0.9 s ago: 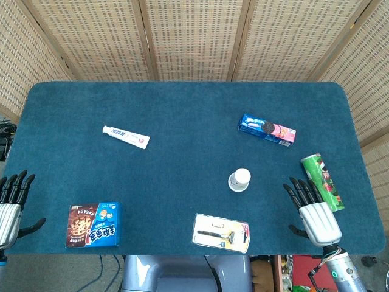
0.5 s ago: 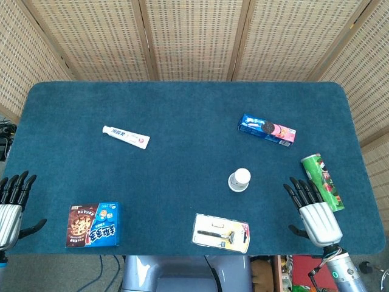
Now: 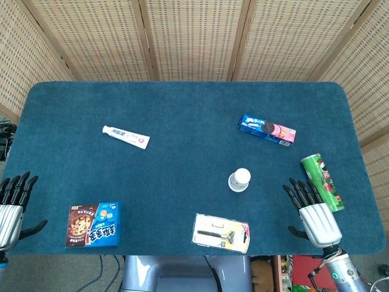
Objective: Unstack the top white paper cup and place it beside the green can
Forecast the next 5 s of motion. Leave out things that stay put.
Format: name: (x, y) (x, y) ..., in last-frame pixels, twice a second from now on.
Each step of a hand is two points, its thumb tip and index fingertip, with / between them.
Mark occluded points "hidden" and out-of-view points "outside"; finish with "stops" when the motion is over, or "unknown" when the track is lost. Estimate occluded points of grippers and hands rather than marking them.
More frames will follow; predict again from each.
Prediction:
right robot hand: (289, 227)/(283, 186) (281, 218)/(273, 178) (259, 205)/(244, 170) (247, 196)/(229, 166) (248, 189)/(231, 163) (250, 186)/(233, 160) (249, 183)/(233, 158) (249, 183)/(233, 158) (248, 182)/(233, 159) (245, 181)/(232, 161) (245, 179)/(234, 161)

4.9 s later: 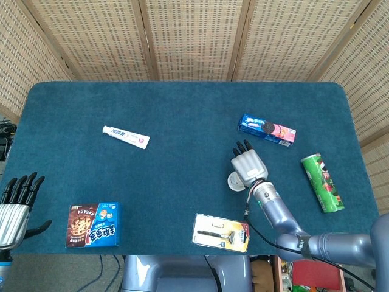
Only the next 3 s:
white paper cup: (239, 179) (241, 173) (243, 167) (260, 160) (279, 164) (286, 176) (288, 180)
right robot hand: (244, 180)/(233, 162) (247, 174)/(234, 156) (248, 168)/(233, 149) (266, 161)/(251, 141) (286, 165)/(275, 144) (294, 178)/(287, 155) (300, 181)/(291, 146)

